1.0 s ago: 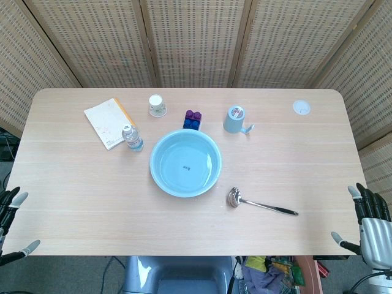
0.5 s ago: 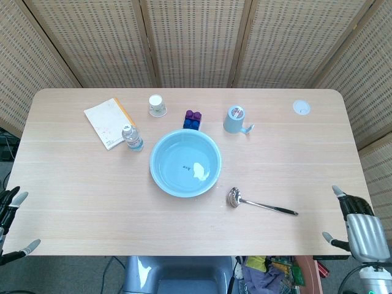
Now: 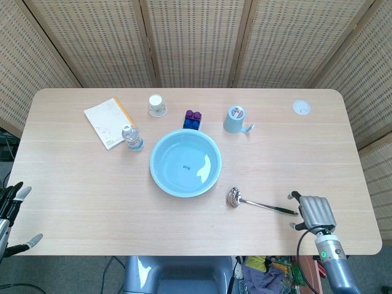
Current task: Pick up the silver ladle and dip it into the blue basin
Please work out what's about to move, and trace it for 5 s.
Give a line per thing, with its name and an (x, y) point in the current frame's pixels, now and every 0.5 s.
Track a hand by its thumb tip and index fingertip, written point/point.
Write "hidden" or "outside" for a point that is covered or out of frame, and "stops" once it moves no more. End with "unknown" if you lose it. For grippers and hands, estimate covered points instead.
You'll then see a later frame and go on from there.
silver ladle with black handle: (261, 205) (261, 205) (261, 205) (261, 205) (261, 205) (261, 205) (262, 205) (265, 200) (265, 198) (250, 185) (225, 165)
right robot hand: (291, 224)/(289, 197) (282, 218)/(281, 199) (278, 218)/(278, 202) (277, 216)/(278, 203) (277, 214)/(277, 203) (278, 213)/(278, 204) (280, 213)/(280, 205) (284, 206)/(284, 198) (286, 202)/(285, 194) (272, 184)/(270, 177) (245, 163)/(243, 156)

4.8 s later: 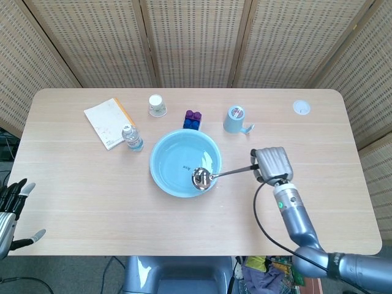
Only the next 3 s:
silver ladle with black handle: (233, 172) (214, 153) (219, 143) (216, 148) (214, 154) (212, 162) (211, 162)
left robot hand: (45, 230)/(34, 184) (40, 224)/(26, 178) (39, 221)/(24, 175) (39, 221)/(25, 175) (40, 221)/(26, 175) stops
right robot hand: (255, 170)/(253, 163) (229, 153)/(227, 145) (226, 144)/(225, 137) (226, 145)/(228, 137) (225, 148)/(229, 139) (225, 155)/(230, 147) (224, 159)/(227, 151)

